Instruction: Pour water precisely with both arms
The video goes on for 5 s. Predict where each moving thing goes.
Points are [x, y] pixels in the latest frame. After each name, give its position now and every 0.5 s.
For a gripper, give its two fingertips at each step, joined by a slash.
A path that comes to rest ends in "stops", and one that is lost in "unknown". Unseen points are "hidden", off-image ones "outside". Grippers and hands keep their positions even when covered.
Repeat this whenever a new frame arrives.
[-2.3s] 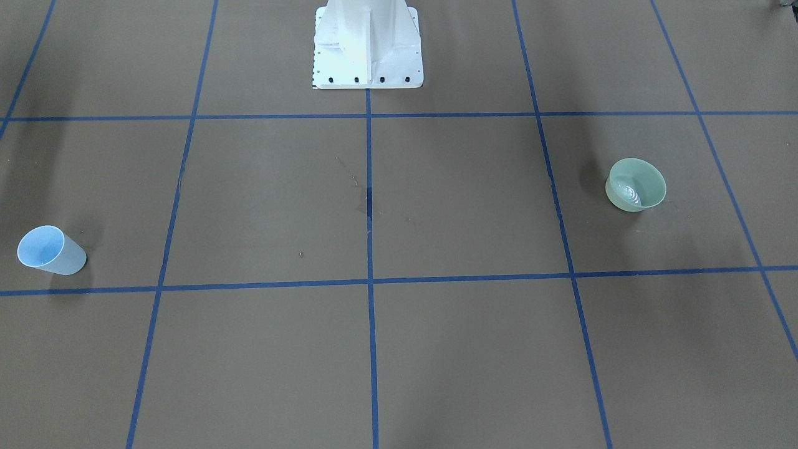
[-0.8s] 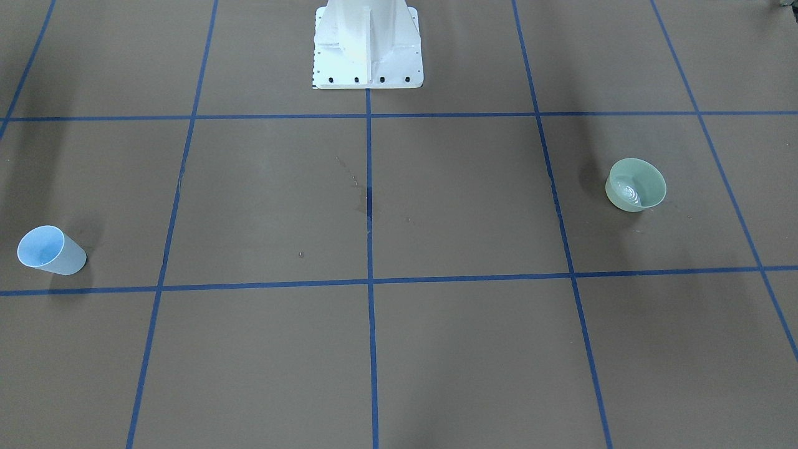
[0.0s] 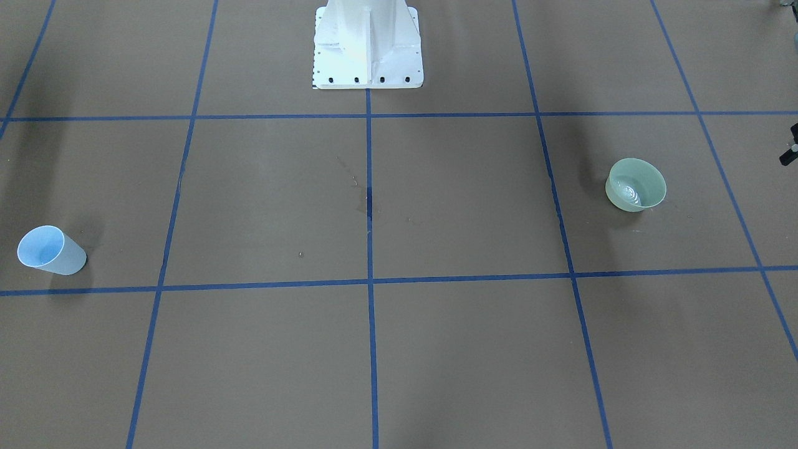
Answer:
pale green bowl: [636, 185] [636, 185] [636, 185] [636, 185] [634, 183] [623, 178] [577, 171] [515, 166] [456, 171] [421, 182] [385, 194]
robot's left gripper: outside/[789, 162] [779, 188]/[735, 174] [717, 194]/[675, 185] [688, 192]/[648, 182] [666, 191]/[649, 186] [647, 184]/[645, 183] [609, 175]/[608, 174] [508, 176]/[507, 175] [411, 194]/[409, 194] [395, 206]/[393, 206] [399, 211]/[386, 207]

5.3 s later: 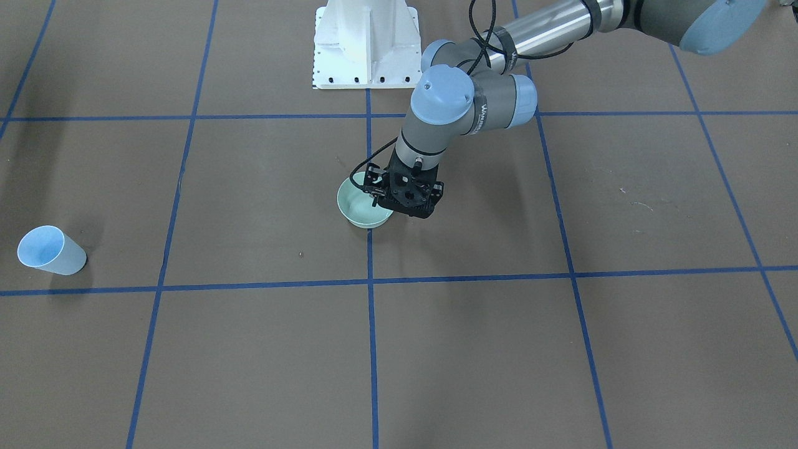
robot's left gripper: [408, 214]/[377, 206] [455, 220]/[408, 209] [600, 220]/[550, 205] [796, 201]/[738, 182] outside outside stops
robot's right gripper: outside outside outside outside [37, 175]/outside [91, 191]/[39, 181] [97, 211]/[52, 191] [88, 232]/[49, 209] [88, 250]/[52, 226] [85, 259]/[49, 234] [86, 269]/[51, 243]

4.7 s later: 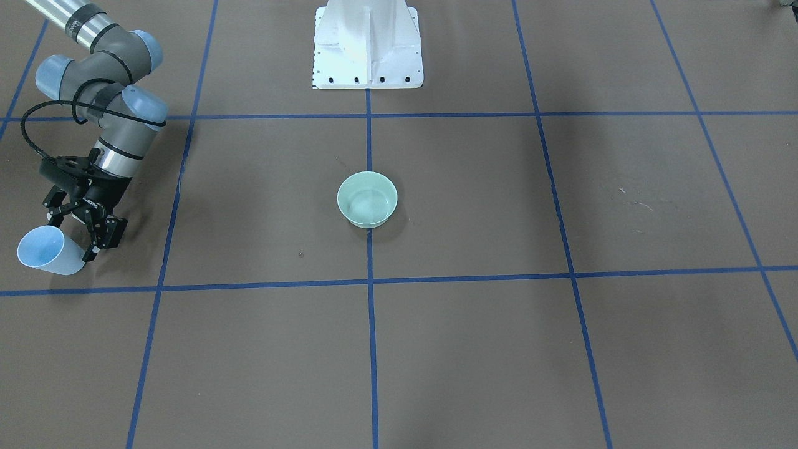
light blue cup: [51, 251] [51, 251] [47, 251] [38, 253] [28, 255] [50, 253] [87, 249] [123, 244] [209, 208] [257, 182] [300, 159]
robot's right gripper: [90, 264]/[54, 239] [82, 270]/[46, 244] [64, 274]/[30, 247] [54, 276]/[25, 253] [39, 280]/[12, 259] [48, 284]/[19, 262] [90, 281]/[54, 267] [156, 263]/[115, 260] [235, 223]/[196, 233] [293, 177]/[264, 197] [319, 160]/[299, 183]

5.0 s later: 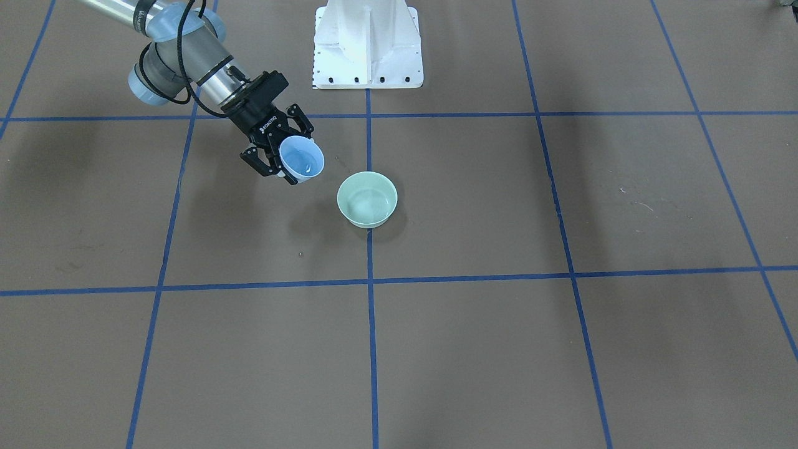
light blue cup: [299, 158] [323, 164] [332, 167] [333, 169] [334, 171] [337, 171] [339, 171] [341, 170] [343, 169] [344, 169] [350, 168]
robot's right gripper: [318, 160]/[298, 183] [343, 167]/[325, 189] [342, 169]/[326, 193] [344, 171]/[328, 194] [341, 169]/[324, 192] [345, 167]/[328, 190] [344, 167]/[327, 190] [345, 166]/[329, 189] [345, 166]/[329, 188] [347, 165]/[331, 188] [358, 164]/[342, 187]

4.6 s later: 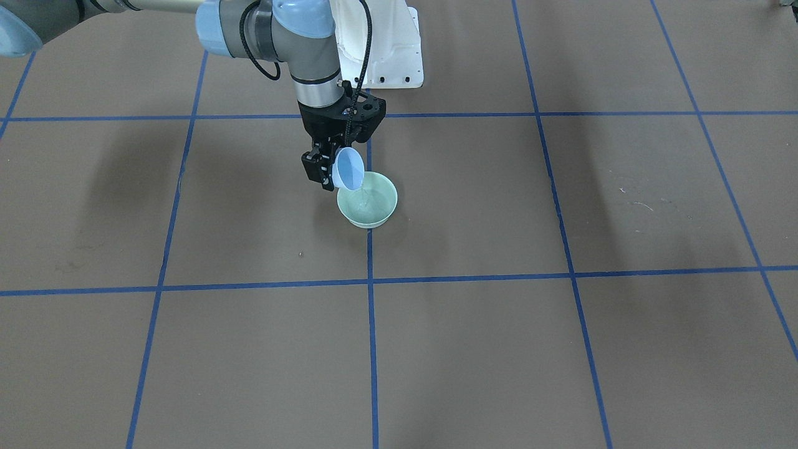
light blue cup: [344, 168] [351, 168] [354, 170] [318, 194] [274, 217] [202, 231] [131, 245] [67, 257] [29, 263] [24, 264] [38, 260]
robot's right gripper: [348, 165]/[332, 188] [360, 163]/[343, 187] [365, 166]/[343, 191] [339, 194]/[308, 216] [282, 231]/[243, 246] [214, 253]/[172, 262] [141, 264]/[98, 267] [78, 285]/[39, 283] [47, 284]/[8, 281] [40, 283]/[1, 279] [60, 278]/[20, 275]

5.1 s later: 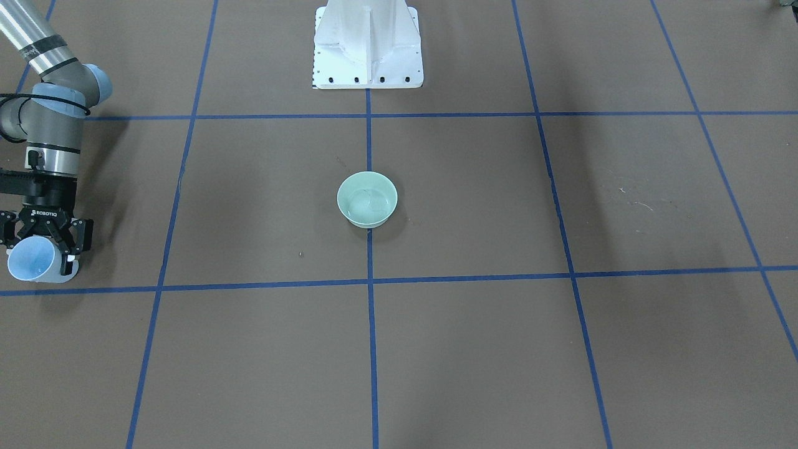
robot's left gripper: outside outside outside outside outside outside outside outside outside/[790, 167] [744, 199]/[696, 195] [653, 213]/[603, 209]
robot's right gripper: [63, 277]/[22, 273] [72, 273]/[20, 268] [64, 271]/[11, 266] [55, 266]/outside [77, 262]/[20, 264] [63, 269]/[4, 277] outside outside outside outside outside

